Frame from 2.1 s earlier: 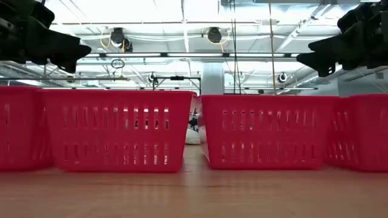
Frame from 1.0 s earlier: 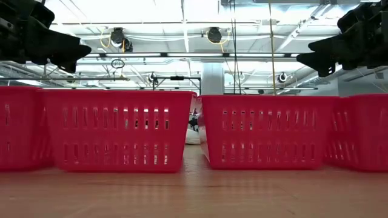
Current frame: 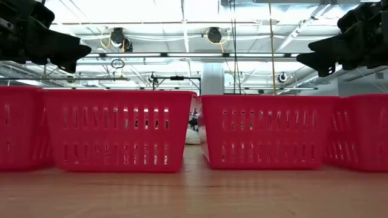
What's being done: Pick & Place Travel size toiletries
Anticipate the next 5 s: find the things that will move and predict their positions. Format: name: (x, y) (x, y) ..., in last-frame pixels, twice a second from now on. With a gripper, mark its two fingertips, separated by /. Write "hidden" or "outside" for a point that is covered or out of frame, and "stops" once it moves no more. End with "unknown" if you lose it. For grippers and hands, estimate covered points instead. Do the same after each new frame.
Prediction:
robot's right gripper: (309, 56)/(297, 65) (309, 56)/(297, 65) (309, 56)/(297, 65) (309, 56)/(297, 65) (309, 56)/(297, 65) (309, 56)/(297, 65) (309, 56)/(297, 65) (309, 56)/(297, 65) (311, 19)/(298, 38) (298, 31)/(298, 44) (303, 55)/(313, 65)

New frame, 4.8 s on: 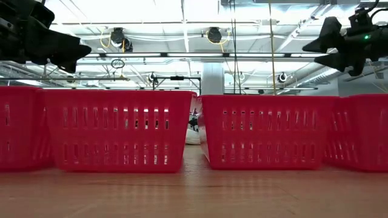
wrapped light blue toothbrush: hidden hidden hidden hidden hidden hidden hidden (257, 45) (287, 54) (317, 62) (332, 68)
robot's right gripper: (302, 53)/(312, 62) (294, 41)/(297, 56) (253, 86)/(264, 89) (247, 126)/(260, 129) (244, 133)/(255, 136) (243, 127)/(246, 128) (232, 98)/(233, 99) (231, 38)/(230, 42) (269, 49)/(269, 53) (282, 49)/(283, 54) (300, 56)/(299, 62)

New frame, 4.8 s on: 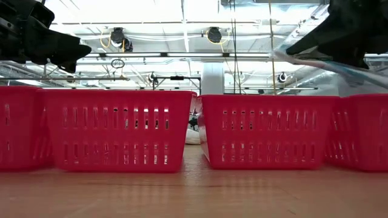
wrapped light blue toothbrush: (335, 67) (326, 69) hidden hidden hidden hidden hidden hidden hidden hidden hidden
robot's right gripper: (288, 56)/(288, 61) (303, 58)/(301, 68) (292, 64)/(291, 78) (246, 66)/(250, 72) (266, 118)/(273, 117) (277, 139)/(283, 139) (287, 146)/(289, 146) (277, 139)/(277, 139) (264, 111)/(265, 112) (272, 57)/(272, 57) (298, 46)/(299, 47)

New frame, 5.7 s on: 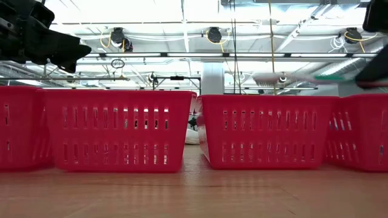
robot's right gripper: (357, 83)/(356, 85) (369, 98)/(368, 105) (343, 93)/(338, 105) (294, 64)/(291, 66) (268, 101)/(268, 101) (259, 73)/(259, 73) (240, 79)/(240, 79) (242, 118)/(247, 117) (245, 141)/(251, 140) (248, 141)/(250, 140) (242, 106)/(243, 106)

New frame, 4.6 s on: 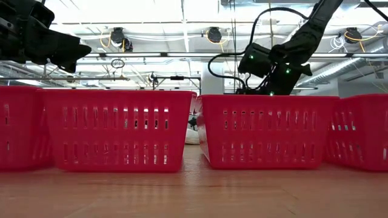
wrapped red and white toothbrush: hidden (244, 96) (291, 41) (326, 75) (333, 97) hidden hidden hidden hidden hidden hidden
robot's right gripper: (249, 139)/(250, 139) (245, 97)/(245, 97) (297, 45)/(297, 46) (342, 85)/(342, 86) (342, 87)/(342, 98) (310, 62)/(305, 76) (254, 80)/(254, 81) (256, 94)/(256, 94) (259, 66)/(259, 66) (233, 95)/(237, 95) (235, 137)/(241, 136)

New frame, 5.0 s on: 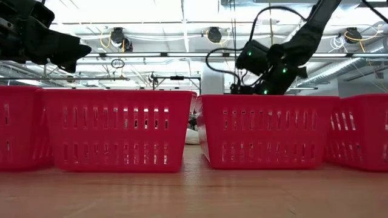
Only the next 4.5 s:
wrapped blue and white toothbrush: hidden hidden hidden (307, 67) (328, 84) (327, 95) (324, 99) (322, 99) (319, 95) (316, 92)
robot's right gripper: (235, 137)/(241, 136) (238, 137)/(239, 136) (254, 79)/(255, 79) (313, 48)/(313, 49) (338, 88)/(338, 91) (335, 86)/(334, 100) (311, 73)/(308, 82) (245, 61)/(245, 61) (242, 104)/(242, 104) (262, 79)/(262, 79)

